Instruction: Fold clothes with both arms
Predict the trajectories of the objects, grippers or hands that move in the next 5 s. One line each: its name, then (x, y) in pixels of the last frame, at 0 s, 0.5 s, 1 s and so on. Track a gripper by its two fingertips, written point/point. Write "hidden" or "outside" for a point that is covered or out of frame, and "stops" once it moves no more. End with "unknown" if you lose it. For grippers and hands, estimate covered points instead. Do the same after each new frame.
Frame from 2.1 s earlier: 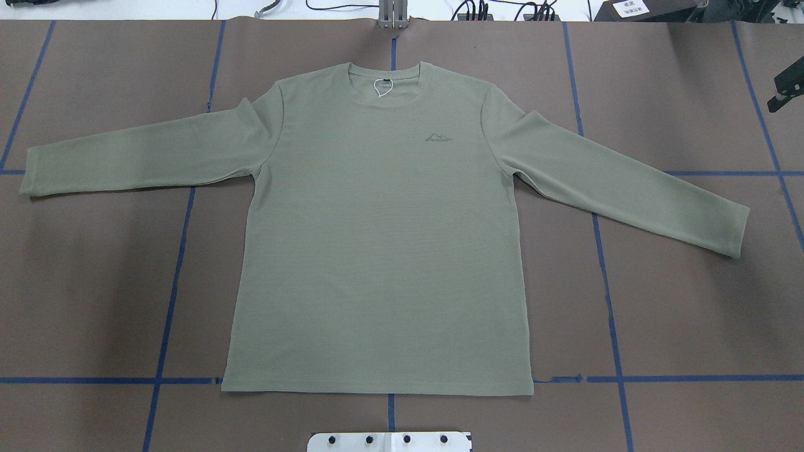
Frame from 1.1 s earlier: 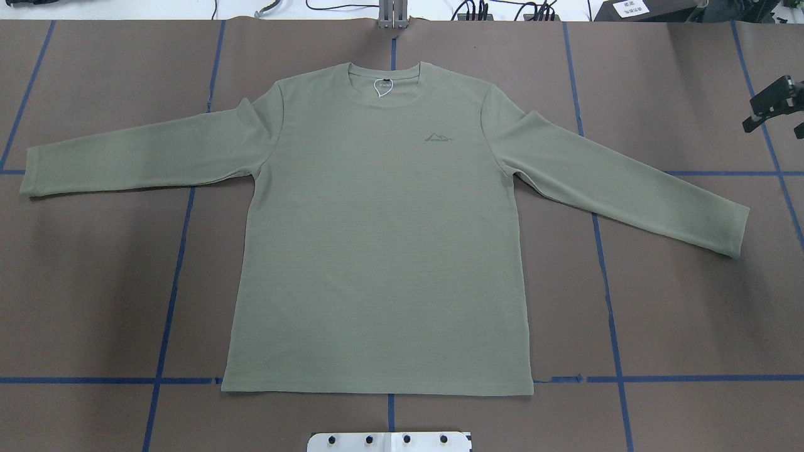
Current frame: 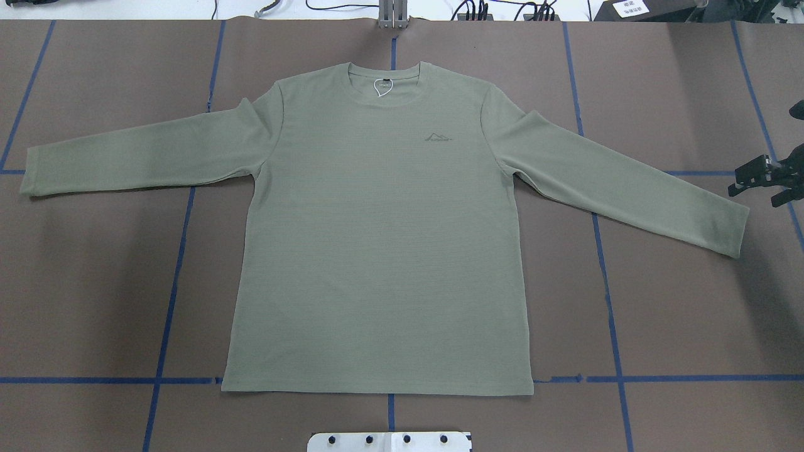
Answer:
green long-sleeve shirt: (382, 221) (382, 221) (382, 221) (382, 221) (382, 221) (379, 221) (371, 221) (358, 222) (348, 224) stops
robot's right gripper: (729, 191)/(770, 200) (731, 203)/(768, 212) (723, 209)/(751, 215) (723, 209)/(743, 213) (729, 206)/(732, 207) (720, 196)/(722, 196) (648, 148)/(649, 149) (520, 106)/(522, 107) (360, 105)/(362, 106) (286, 133)/(288, 134) (269, 134)/(271, 135)

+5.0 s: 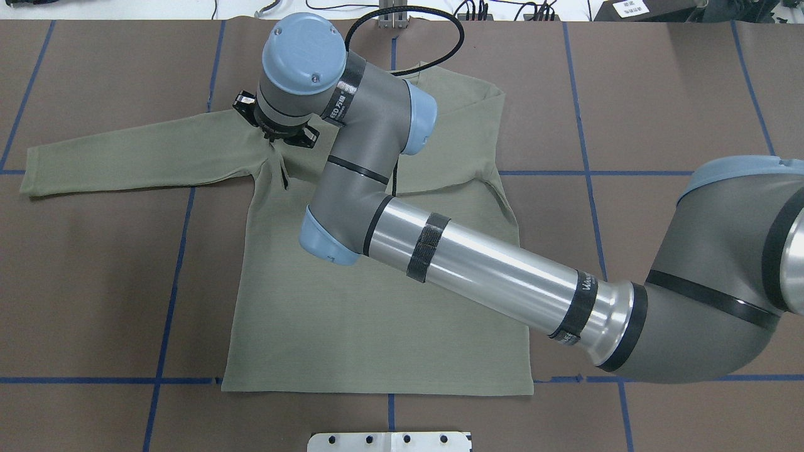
robot's left gripper: outside outside outside outside outside outside/(33, 138) outside/(36, 149) (20, 151)/(50, 159) (21, 156)/(48, 162) (24, 164)/(49, 169) (27, 166)/(49, 171)
robot's right gripper: (269, 135)/(271, 136) (269, 133)/(271, 134) (252, 123)/(273, 135) (251, 104)/(297, 132) (379, 77)/(420, 110) (450, 87)/(491, 117) (459, 96)/(499, 125) stops

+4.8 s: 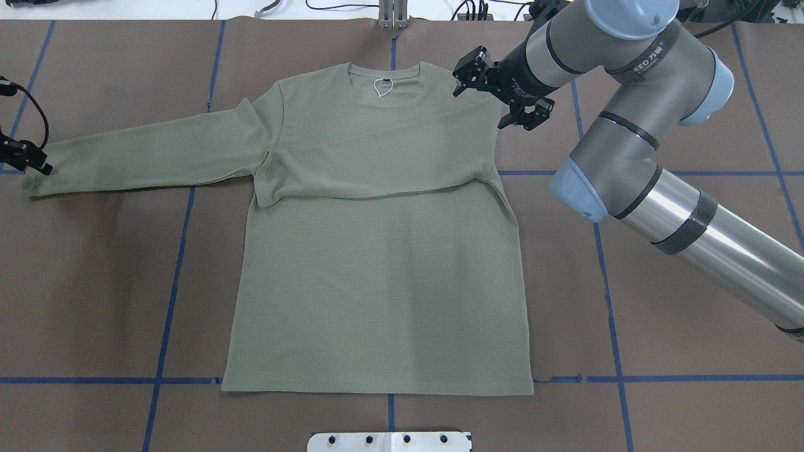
green long-sleeve shirt: (347, 225) (347, 225) (347, 225) (357, 228) (367, 230) (374, 233) (378, 236) stops
robot's left gripper: (26, 165)/(50, 170) (26, 168)/(47, 172) (38, 167)/(42, 168) (65, 150)/(66, 151) (132, 111)/(133, 111) (278, 94)/(279, 94) (416, 96)/(417, 95) (450, 128)/(452, 127) (460, 136)/(464, 134) (454, 143)/(485, 130) (386, 135)/(417, 121)
robot's right gripper: (457, 93)/(498, 122) (457, 91)/(498, 121) (458, 91)/(499, 122) (468, 90)/(509, 121) (538, 77)/(578, 107) (584, 82)/(624, 109) (598, 92)/(639, 119) (599, 93)/(640, 120) (600, 93)/(641, 120) (594, 92)/(635, 119) (536, 142)/(577, 169)

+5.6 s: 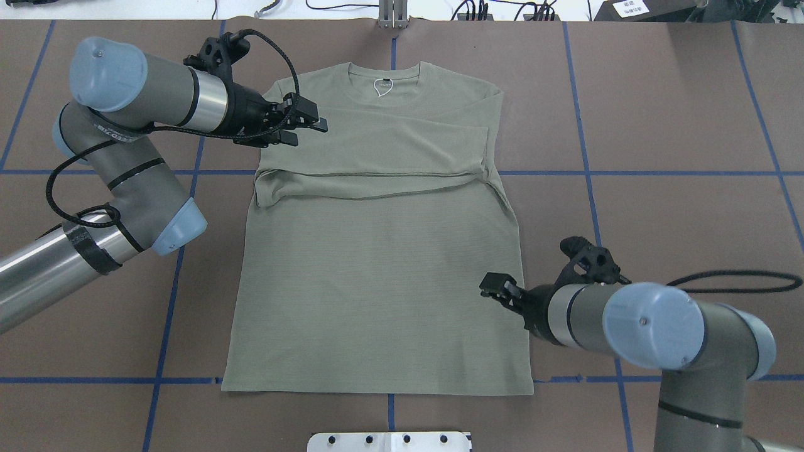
robot's left gripper: (300, 140)/(327, 128) (296, 140)/(323, 128) (295, 140)/(322, 128) (295, 141)/(322, 128) (295, 140)/(322, 128) (294, 140)/(321, 128) (290, 144)/(317, 131) (240, 192)/(267, 178) (188, 274)/(220, 259) (196, 357)/(231, 340) (202, 377)/(235, 361)
robot's right gripper: (486, 285)/(526, 314) (492, 345)/(530, 377) (502, 358)/(535, 387) (511, 363)/(541, 388) (511, 369)/(540, 393) (511, 377)/(536, 398) (520, 386)/(522, 387) stops

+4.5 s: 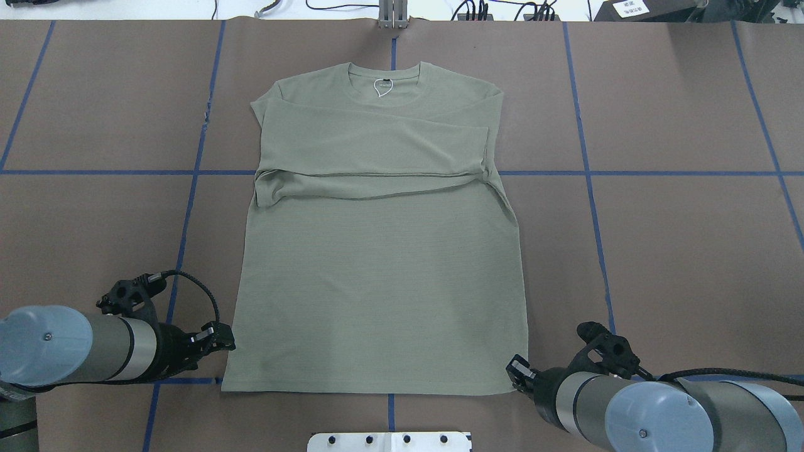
green long-sleeve shirt: (381, 237) (381, 237) (381, 237) (381, 237) (381, 238) (383, 241) (387, 260) (387, 240) (386, 217) (383, 189) (382, 179)
robot's left gripper: (197, 359)/(231, 342) (203, 379)/(235, 363) (212, 387)/(238, 375) (221, 389)/(240, 380) (231, 383)/(232, 382) (238, 396)/(239, 395) (237, 420)/(238, 420) (229, 389)/(230, 388) (221, 294)/(222, 294) (228, 187)/(229, 187) (231, 135)/(232, 135)
robot's right gripper: (518, 382)/(519, 383) (517, 381)/(519, 383) (517, 381)/(518, 383) (516, 381)/(518, 383) (516, 380)/(518, 382) (528, 385)/(530, 386) (548, 396)/(550, 397) (563, 363)/(565, 364) (572, 286)/(573, 288) (539, 208)/(541, 210) (527, 165)/(529, 166)

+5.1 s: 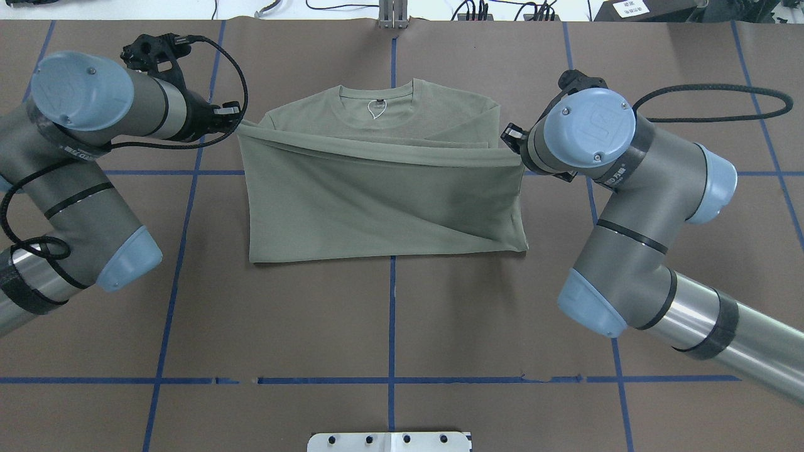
robot's left gripper: (230, 127)/(230, 127) (233, 109)/(234, 109) (239, 94)/(240, 94) (241, 94)/(241, 94) (243, 95)/(244, 95) (234, 98)/(255, 93) stops
robot's right gripper: (527, 157)/(529, 158) (513, 135)/(514, 136) (509, 122)/(511, 123) (507, 120)/(508, 121) (507, 122)/(508, 123) (497, 114)/(505, 119) (502, 139)/(521, 153) (505, 205)/(528, 224) (497, 215)/(519, 233) (491, 211)/(504, 222) (511, 223)/(512, 224)

